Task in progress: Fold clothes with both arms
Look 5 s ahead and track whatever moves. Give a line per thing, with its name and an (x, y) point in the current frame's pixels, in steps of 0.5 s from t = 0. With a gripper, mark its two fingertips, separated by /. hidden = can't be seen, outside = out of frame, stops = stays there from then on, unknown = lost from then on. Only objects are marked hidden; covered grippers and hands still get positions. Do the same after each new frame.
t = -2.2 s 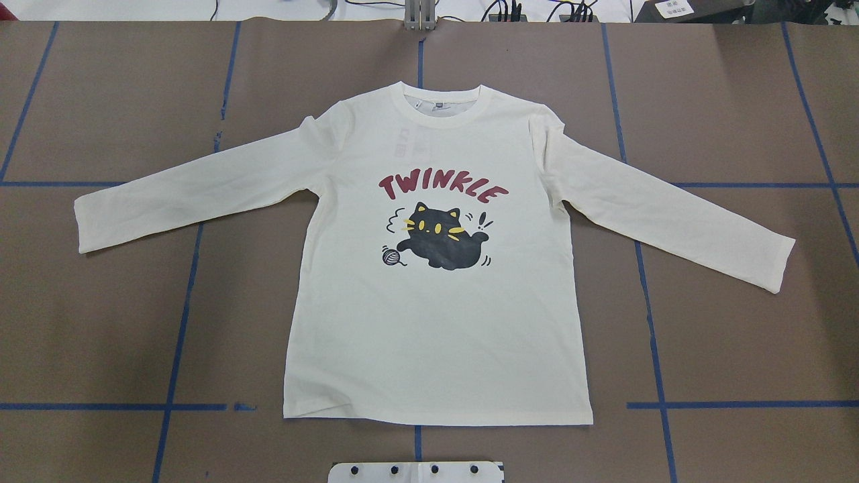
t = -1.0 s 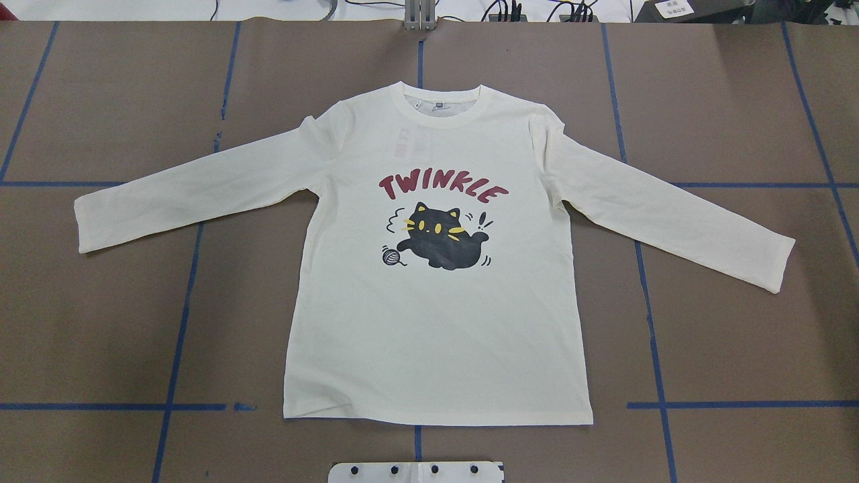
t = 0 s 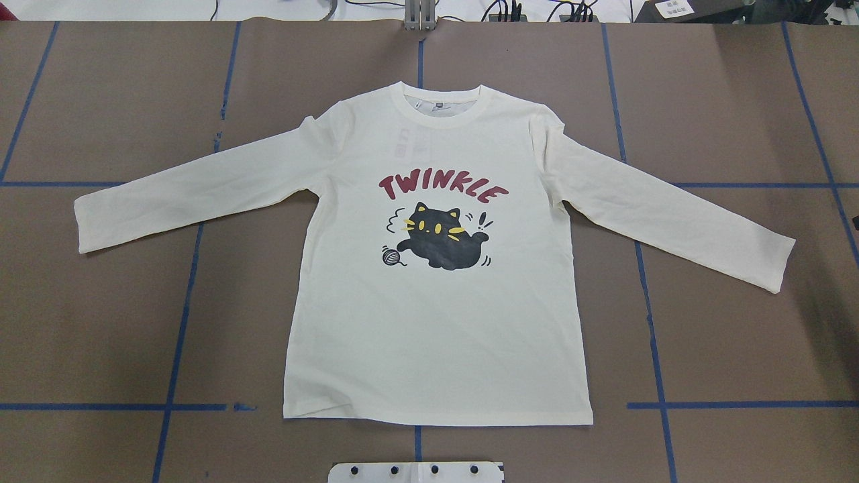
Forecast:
white long-sleeve shirt: (435, 252) (435, 252) (435, 252) (435, 252) (434, 252) (427, 252) (417, 253) (414, 254) stops
robot's left gripper: outside outside outside outside outside outside outside outside outside outside/(7, 188) (28, 199)/(65, 200)
robot's right gripper: (802, 222)/(845, 225) (759, 223)/(798, 226) (765, 238)/(799, 241) (781, 250)/(789, 251) (770, 238)/(770, 238) (647, 177)/(647, 177) (462, 131)/(463, 132) (326, 167)/(327, 167) (298, 186)/(311, 191) (299, 162)/(349, 185) (434, 149)/(481, 174)

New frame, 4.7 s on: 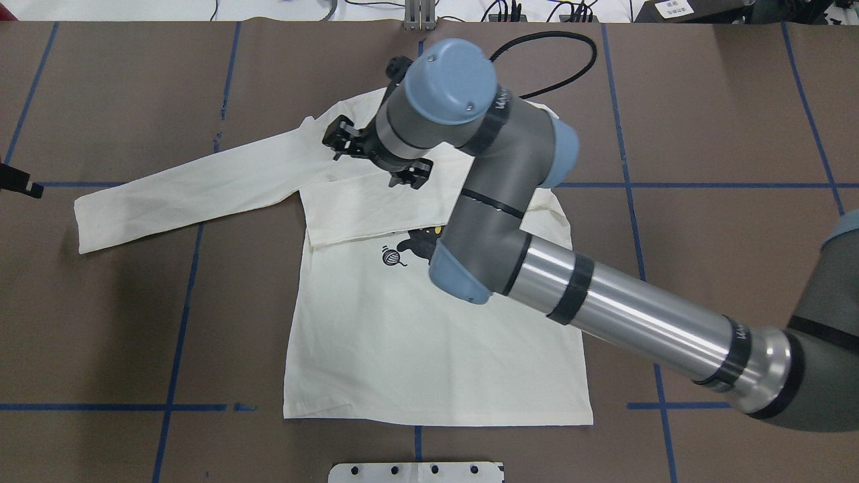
robot's left gripper: outside/(38, 194) (39, 201)/(76, 201) (63, 208)/(96, 208) (80, 211)/(94, 210) (93, 205)/(94, 205) (74, 198)/(93, 199) (74, 201)/(104, 202) (80, 208)/(104, 208) (99, 209)/(102, 210) (128, 204)/(128, 204) (241, 178)/(241, 178)
robot's right gripper: (339, 156)/(389, 180) (481, 153)/(528, 175) (540, 164)/(586, 183) (545, 167)/(592, 186) (547, 167)/(593, 186) (550, 167)/(596, 187) (554, 168)/(600, 188) (555, 170)/(602, 189) (556, 170)/(602, 190) (560, 171)/(607, 190) (623, 159)/(669, 178)

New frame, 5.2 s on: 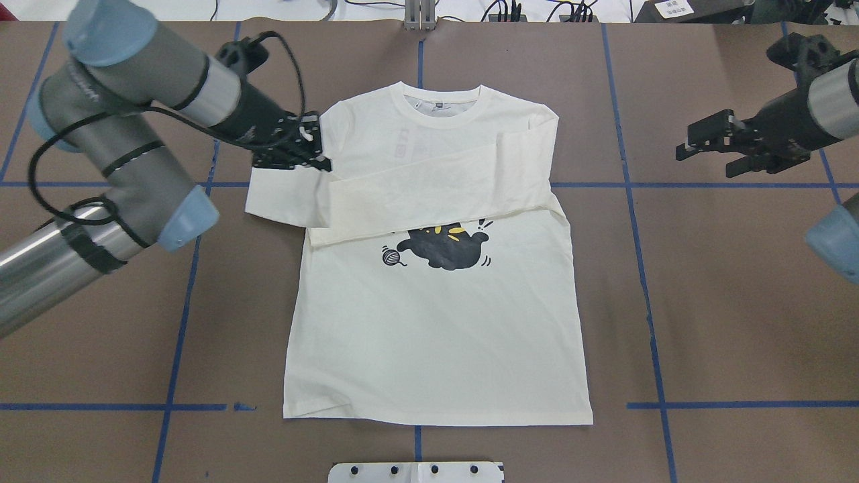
robot's left gripper: (323, 167)/(324, 167) (479, 158)/(479, 157) (550, 196)/(551, 196) (566, 205)/(576, 200) (524, 203)/(568, 177) (383, 195)/(429, 177) (345, 192)/(390, 176) (337, 188)/(382, 171) (335, 187)/(380, 170) (331, 189)/(375, 172) (296, 253)/(338, 236)
robot's right gripper: (673, 156)/(719, 172) (721, 156)/(767, 170) (726, 160)/(772, 174) (724, 163)/(770, 178) (684, 191)/(730, 210) (582, 273)/(630, 299) (549, 368)/(592, 397) (556, 399)/(597, 428) (567, 409)/(589, 424) (584, 415)/(585, 416) (579, 416)/(580, 417)

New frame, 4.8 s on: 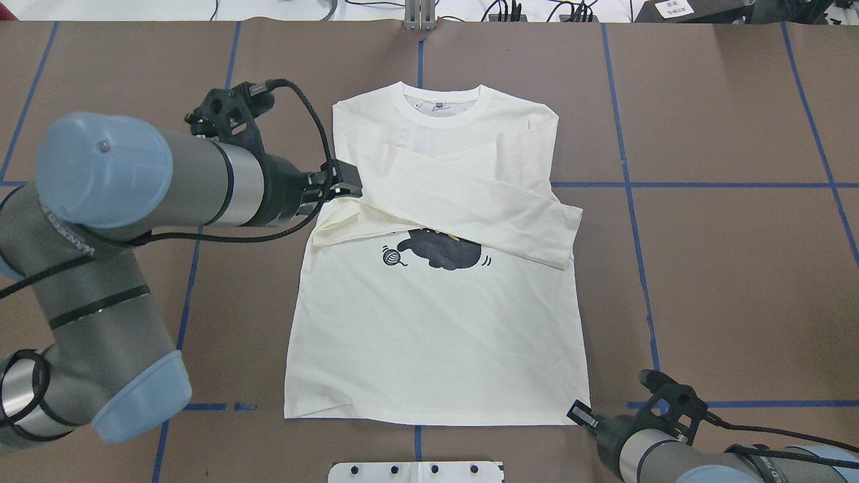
white long-sleeve shirt: (440, 263) (440, 263) (440, 263) (441, 264) (441, 265) (442, 266) (442, 268) (444, 278) (442, 292) (442, 280) (441, 241)
robot's left gripper: (315, 209)/(359, 192) (276, 328)/(315, 311) (281, 397)/(315, 381) (281, 417)/(311, 403) (281, 419)/(307, 407) (289, 415)/(299, 411) (295, 418)/(296, 417) (280, 437)/(281, 437) (282, 459)/(283, 459) (297, 383)/(298, 383) (295, 253)/(296, 253)
robot's right gripper: (581, 415)/(582, 416) (583, 416)/(584, 417) (588, 417)/(589, 418) (587, 419)/(588, 420) (586, 420)/(588, 421) (586, 420)/(587, 421) (586, 419)/(588, 420) (595, 435)/(596, 436) (600, 433)/(602, 434) (578, 364)/(579, 365) (571, 245)/(572, 246)

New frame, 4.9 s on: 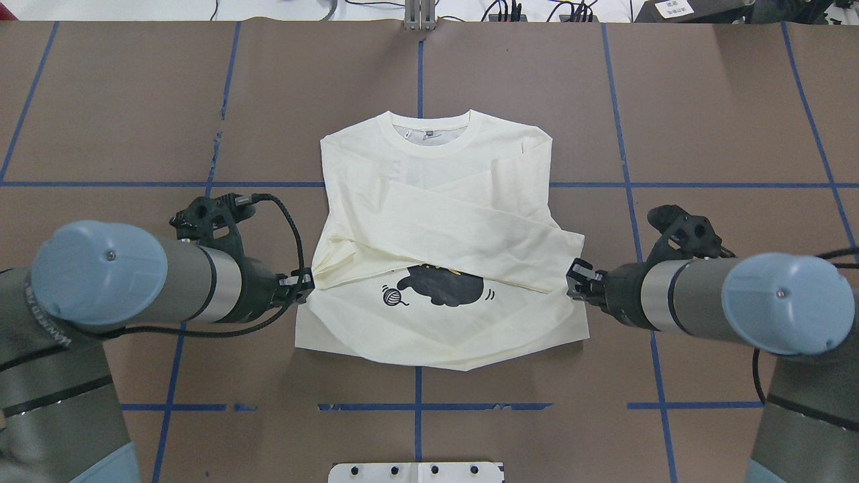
white long-sleeve shirt: (442, 244) (439, 213) (439, 204) stops
robot's left gripper: (297, 264)/(298, 264) (299, 181)/(300, 180) (305, 159)/(306, 159) (298, 148)/(299, 148) (298, 145)/(299, 145) (299, 144)/(302, 143) (303, 137)/(317, 131) (300, 135)/(324, 125) (298, 137)/(322, 126) stops
robot's right gripper: (571, 257)/(572, 258) (567, 164)/(568, 164) (567, 139)/(569, 139) (565, 139)/(566, 140) (565, 142)/(566, 142) (557, 142)/(560, 143) (542, 142)/(560, 149) (554, 191)/(584, 210) (560, 226)/(591, 250) (554, 246)/(585, 272) (564, 258)/(585, 275)

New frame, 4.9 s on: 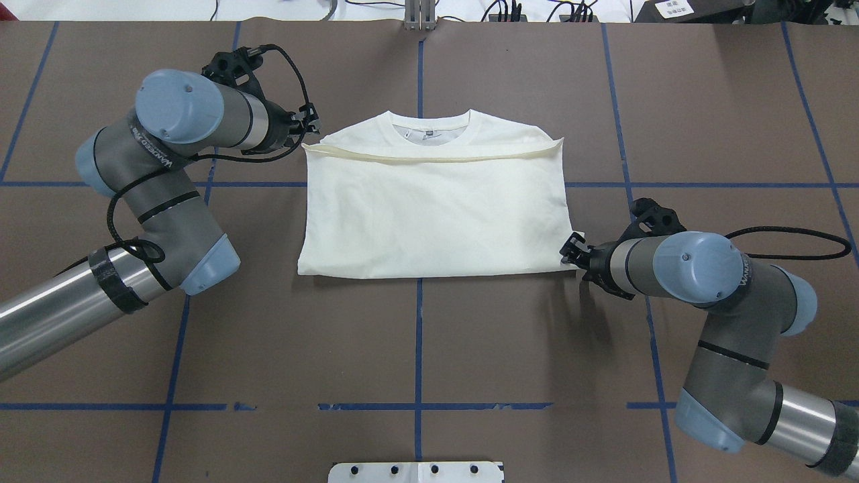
white long-sleeve shirt: (438, 200) (438, 200) (459, 218) (497, 263) (533, 335) (545, 365) (545, 365) (545, 365) (534, 352) (495, 311) (439, 233)
robot's left gripper: (294, 141)/(317, 130) (291, 145)/(314, 134) (291, 145)/(313, 135) (312, 139)/(335, 128) (342, 178)/(365, 162) (355, 266)/(382, 246) (369, 334)/(397, 317) (374, 337)/(400, 323) (383, 305)/(386, 303) (343, 209)/(346, 208) (363, 109)/(367, 107)
robot's right gripper: (563, 256)/(586, 276) (572, 266)/(572, 266) (582, 273)/(583, 274) (619, 405)/(621, 406) outside (600, 414)/(650, 450) (578, 274)/(620, 306) (570, 245)/(610, 276) (573, 246)/(613, 277) (571, 244)/(611, 275) (564, 243)/(604, 274)

